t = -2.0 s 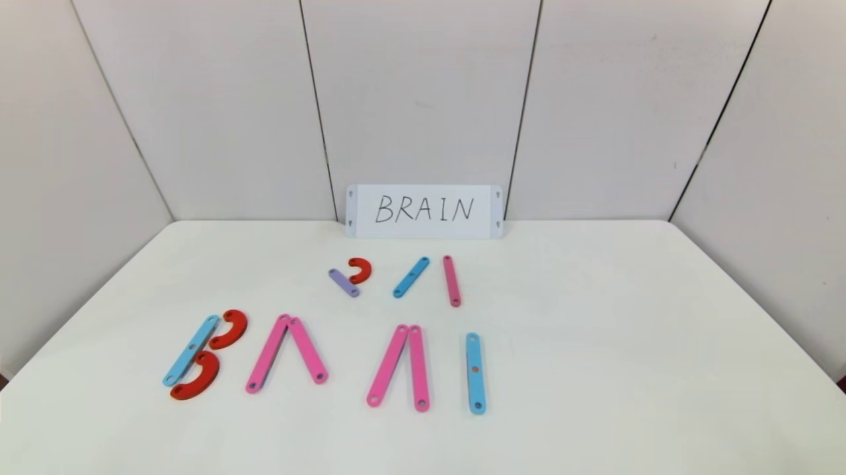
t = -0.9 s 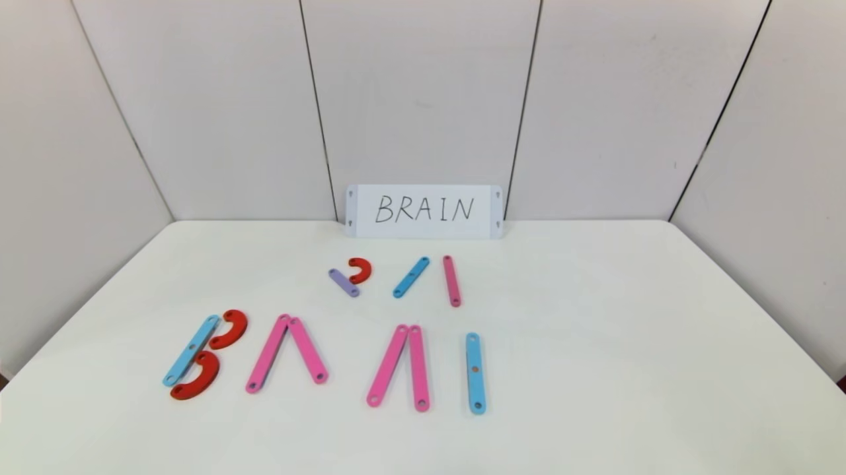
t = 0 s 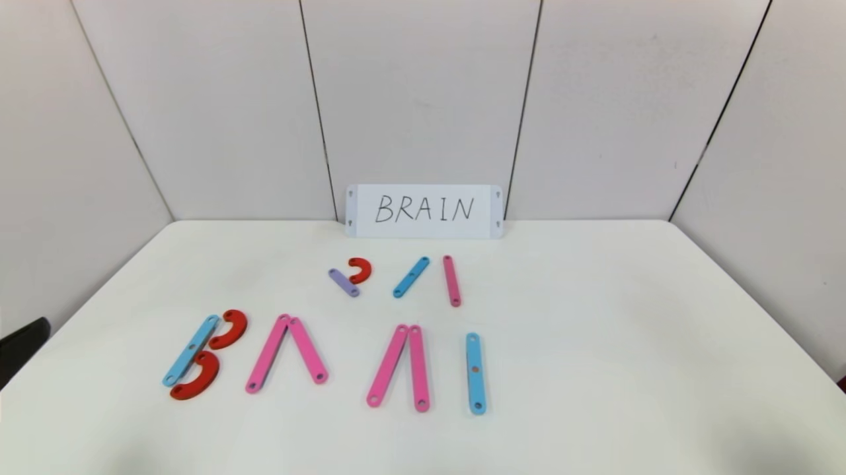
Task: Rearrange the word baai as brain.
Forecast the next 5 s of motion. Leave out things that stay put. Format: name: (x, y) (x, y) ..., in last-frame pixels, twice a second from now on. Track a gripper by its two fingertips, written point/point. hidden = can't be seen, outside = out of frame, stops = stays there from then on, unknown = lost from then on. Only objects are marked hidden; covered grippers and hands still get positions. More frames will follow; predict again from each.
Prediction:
pink strip with blue underside: (268, 354) (268, 354) (268, 354) (268, 354) (268, 354) (268, 354) (268, 354) (265, 354) (262, 349) (256, 317) (249, 285)
robot's left gripper: outside/(50, 323) (68, 263)/(153, 272) (156, 298)/(224, 310) (206, 330)/(266, 347) (221, 346)/(278, 364) (225, 352)/(282, 368) (229, 351)/(285, 365) (237, 350)/(283, 360) (256, 357)/(266, 359) (257, 353)/(265, 355) (249, 305)/(258, 306)
robot's right gripper: outside (762, 239)/outside (656, 261)/(720, 247) (609, 290)/(665, 272) (600, 293)/(656, 276) (601, 296)/(656, 279) stops

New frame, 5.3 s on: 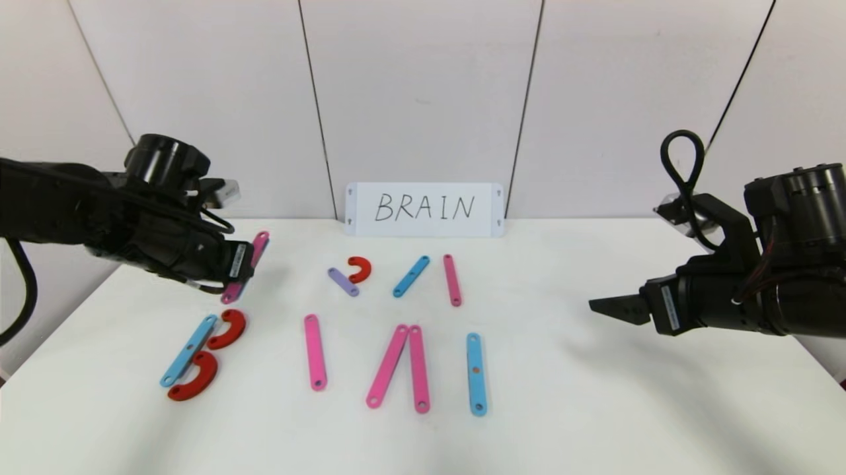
robot's left gripper: (239, 273)/(248, 273) (236, 260)/(243, 261) (242, 265)/(249, 266) (247, 271)/(254, 271) (238, 270)/(266, 273) (225, 269)/(273, 271) (231, 287)/(290, 281) (240, 321)/(307, 314) (260, 333)/(324, 327) (265, 343)/(328, 335) (274, 348)/(328, 340)
robot's right gripper: (600, 301)/(655, 285) (601, 303)/(656, 286) (599, 305)/(654, 289) (599, 308)/(654, 291) (599, 308)/(654, 292) (600, 309)/(655, 293) (607, 294)/(662, 281) stops

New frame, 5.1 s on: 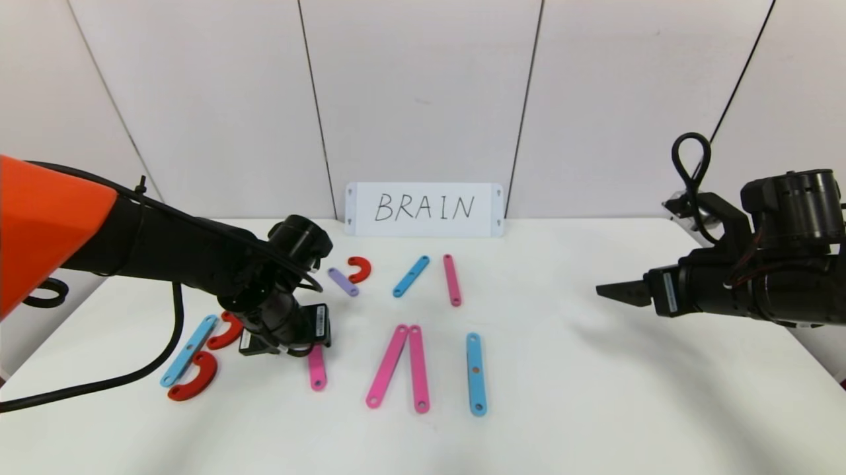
wide pink strip: (315, 352) (304, 355) (329, 320) (354, 285) (380, 255) (418, 260) (432, 271) (433, 276) stops
robot's left gripper: (279, 348)/(324, 342) (298, 347)/(307, 345) (303, 325)/(312, 324) (330, 266)/(339, 265) (379, 241)/(388, 241) (419, 248)/(426, 249) (431, 264)/(438, 265) (432, 271)/(439, 272) stops

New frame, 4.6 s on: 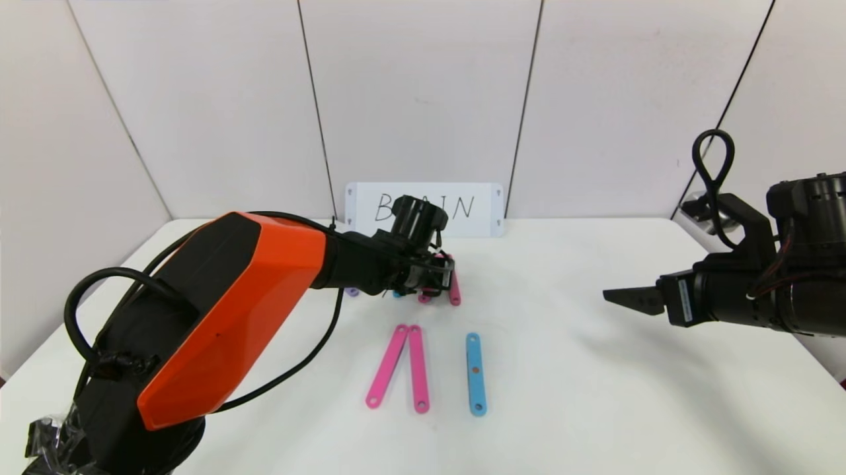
robot's left gripper: (430, 271)/(437, 272) (431, 272)/(438, 273) (426, 268)/(433, 269) (430, 268)/(437, 269) (439, 272)/(446, 274) (439, 273)/(446, 274) (434, 272)/(443, 273) (423, 266)/(461, 271) (419, 255)/(468, 259) (390, 230)/(441, 230) (321, 223)/(377, 222)

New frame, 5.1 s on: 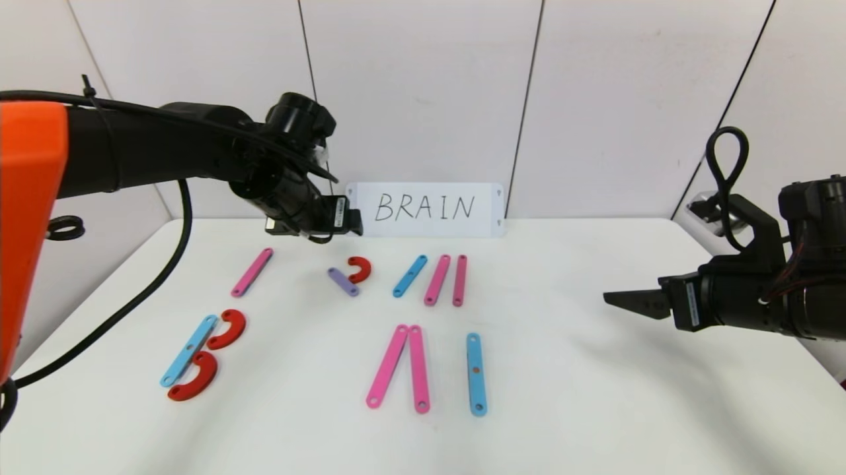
pink strip with blue underside: (252, 272) (252, 272) (252, 272) (252, 272) (252, 272) (252, 272) (248, 265) (243, 255) (252, 270) (268, 306) (270, 336)
robot's left gripper: (302, 230)/(359, 230) (245, 238)/(302, 242) (218, 245)/(271, 249) (218, 256)/(268, 258) (226, 269)/(272, 271) (243, 273)/(259, 274) (246, 272)/(253, 273) (235, 254)/(243, 253) (246, 270)/(256, 270) (265, 304)/(274, 303) (265, 341)/(274, 341)
robot's right gripper: (614, 294)/(665, 282) (612, 297)/(663, 284) (611, 300)/(662, 287) (611, 303)/(661, 289) (610, 303)/(661, 289) (610, 303)/(661, 290) (609, 306)/(659, 292) (605, 309)/(655, 294) (602, 314)/(651, 298) stops

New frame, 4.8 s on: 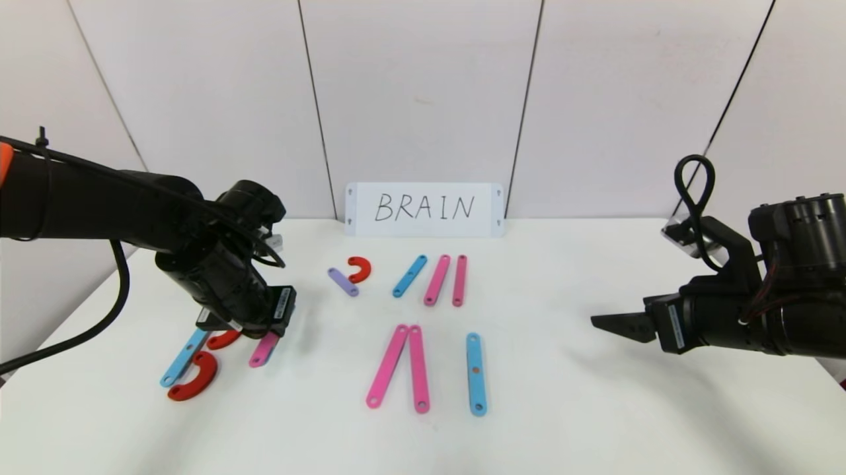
pink strip with blue underside: (271, 329) (269, 348) (271, 355) stops
robot's left gripper: (268, 330)/(278, 330) (265, 351)/(274, 351) (268, 356)/(277, 357) (269, 356)/(279, 357) (269, 359)/(278, 359) (261, 358)/(287, 358) (249, 349)/(311, 349) (267, 288)/(328, 284) (301, 249)/(357, 247) (328, 256)/(378, 257) (335, 261)/(384, 258)

